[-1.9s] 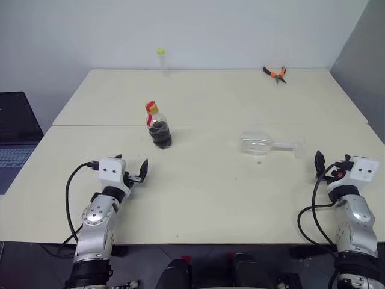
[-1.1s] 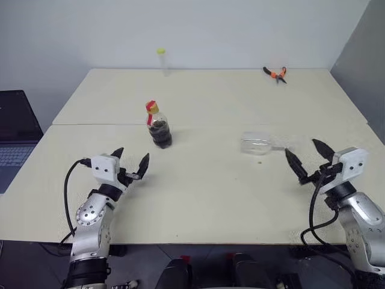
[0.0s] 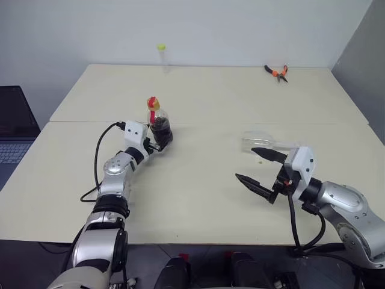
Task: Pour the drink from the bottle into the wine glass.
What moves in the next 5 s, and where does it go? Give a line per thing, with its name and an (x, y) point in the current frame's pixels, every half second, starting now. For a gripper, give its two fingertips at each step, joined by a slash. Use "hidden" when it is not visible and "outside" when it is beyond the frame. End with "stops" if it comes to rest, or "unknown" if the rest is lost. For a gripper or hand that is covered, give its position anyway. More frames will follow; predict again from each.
plastic bottle of dark drink: (159, 123) (160, 122) (167, 127) (195, 146) (222, 166) (228, 170) (228, 170) (230, 175) (231, 174) (232, 171) (233, 170)
yellow bottle cap with red tape: (153, 103) (154, 102) (164, 107) (194, 126) (224, 145) (232, 150) (233, 151) (239, 157) (239, 155) (240, 152) (242, 152)
left gripper: (150, 125)/(171, 135) (153, 121)/(175, 127) (163, 125)/(178, 130) (194, 145)/(204, 153) (225, 165)/(230, 176) (233, 168)/(237, 179) (233, 168)/(238, 178) (236, 174)/(240, 184) (238, 172)/(241, 183) (239, 170)/(243, 180) (239, 169)/(243, 179)
right gripper: (235, 174)/(251, 149) (233, 173)/(248, 148) (231, 172)/(246, 147) (226, 168)/(242, 142) (221, 163)/(237, 138) (222, 151)/(234, 137) (224, 150)/(231, 141) (233, 161)/(232, 150) (237, 158)/(246, 140) (231, 152)/(249, 135) (229, 151)/(242, 141)

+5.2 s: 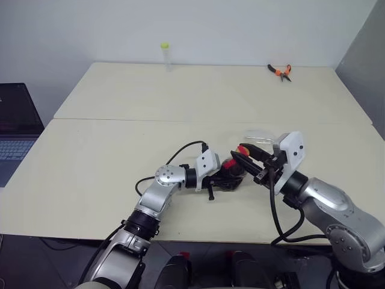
yellow bottle cap with red tape: (242, 152) (243, 151) (245, 151) (246, 151) (245, 151) (246, 151) (246, 151) (247, 151) (247, 151) (259, 150) (300, 158)
right gripper: (230, 151)/(239, 144) (235, 156)/(235, 144) (230, 151)/(241, 134) (239, 151)/(258, 132) (262, 160)/(281, 144) (255, 160)/(273, 143) (247, 159)/(265, 142) (236, 157)/(252, 141) (233, 151)/(245, 142) (246, 149)/(259, 144) (287, 155)/(300, 152)

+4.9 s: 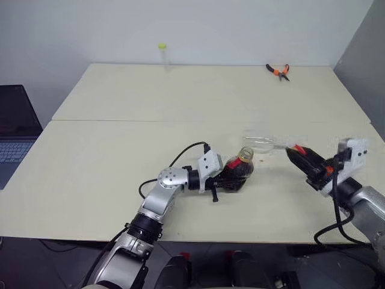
plastic bottle of dark drink: (238, 170) (239, 171) (208, 153) (177, 135) (154, 123) (147, 123) stops
yellow bottle cap with red tape: (298, 151) (304, 184) hidden hidden hidden hidden hidden hidden (297, 185) stops
clear wine glass: (269, 141) (268, 141) (270, 142) (272, 142) (271, 142) (269, 141) (269, 141) (268, 141) (268, 141) (268, 141) (269, 133)
left gripper: (242, 169)/(247, 179) (243, 170)/(248, 180) (208, 154)/(217, 161) (173, 137)/(186, 142) (147, 125)/(164, 128) (144, 127)/(167, 131) (167, 136)/(186, 147) (191, 144)/(206, 162) (210, 152)/(222, 174) (214, 151)/(226, 174) (200, 148)/(214, 167)
right gripper: (286, 149)/(298, 146) (293, 181)/(306, 178) (261, 175)/(275, 165) (230, 169)/(245, 151) (202, 165)/(218, 141) (207, 165)/(221, 142) (238, 159)/(249, 137) (269, 152)/(276, 131) (286, 148)/(290, 129) (286, 144)/(287, 132) (283, 140)/(288, 133)

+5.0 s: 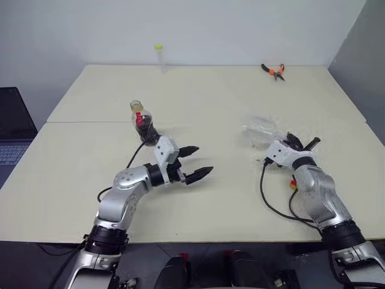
plastic bottle of dark drink: (144, 124) (144, 124) (142, 125) (141, 125) (142, 124) (145, 124) (147, 124) (147, 123) (147, 123) (151, 122) (171, 100)
clear wine glass: (269, 133) (218, 117) (204, 122) (209, 125) (209, 126) (211, 126) (213, 126) stops
left gripper: (200, 148)/(214, 167) (168, 155)/(181, 175) (167, 155)/(180, 175) (170, 152)/(183, 172) (166, 144)/(182, 164) (153, 138)/(174, 156) (124, 138)/(151, 146) (127, 128)/(153, 134) (138, 122)/(163, 127) (144, 120)/(161, 123) (165, 99)/(180, 105)
right gripper: (283, 140)/(288, 133) (214, 136)/(223, 135) (200, 139)/(209, 135) (201, 148)/(218, 134) (207, 155)/(225, 139) (217, 162)/(236, 143) (216, 170)/(233, 148) (212, 170)/(228, 144) (212, 166)/(229, 141) (212, 161)/(229, 136) (212, 152)/(232, 128)

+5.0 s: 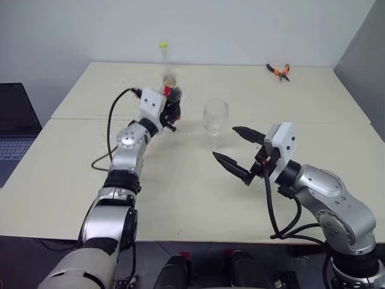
plastic bottle of dark drink: (171, 100) (180, 95) (186, 91) (187, 89) (188, 87) (188, 84) (187, 84) (187, 84) (187, 82) (186, 82) (181, 82)
left gripper: (165, 99)/(180, 105) (172, 91)/(183, 100) (177, 84)/(185, 96) (183, 81)/(186, 94) (190, 78)/(188, 92) (193, 74)/(187, 89) (191, 73)/(186, 89) (191, 73)/(186, 88) (191, 71)/(186, 86) (189, 71)/(184, 86) (182, 74)/(181, 87)
right gripper: (212, 152)/(232, 128) (208, 143)/(230, 122) (203, 134)/(227, 116) (204, 134)/(228, 115) (204, 133)/(229, 115) (205, 133)/(229, 114) (205, 133)/(229, 115) (205, 133)/(229, 115) (205, 134)/(229, 116) stops

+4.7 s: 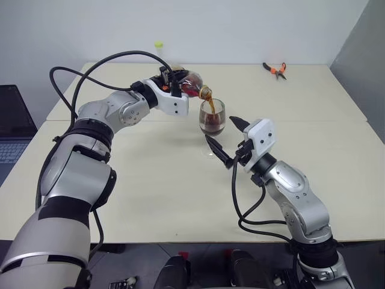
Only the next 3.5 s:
plastic bottle of dark drink: (186, 82) (178, 82) (170, 82) (155, 87) (144, 105) (136, 120) (138, 121) (140, 122)
left gripper: (189, 71)/(184, 86) (177, 76)/(178, 88) (164, 80)/(173, 90) (148, 91)/(163, 96) (138, 107)/(154, 112) (127, 120)/(149, 126) (116, 129)/(141, 134) (106, 138)/(134, 141)
right gripper: (205, 135)/(229, 117) (204, 138)/(228, 119) (204, 141)/(227, 120) (199, 149)/(221, 126) (195, 155)/(215, 132) (192, 160)/(209, 136) (218, 157)/(239, 140) (245, 154)/(268, 144)

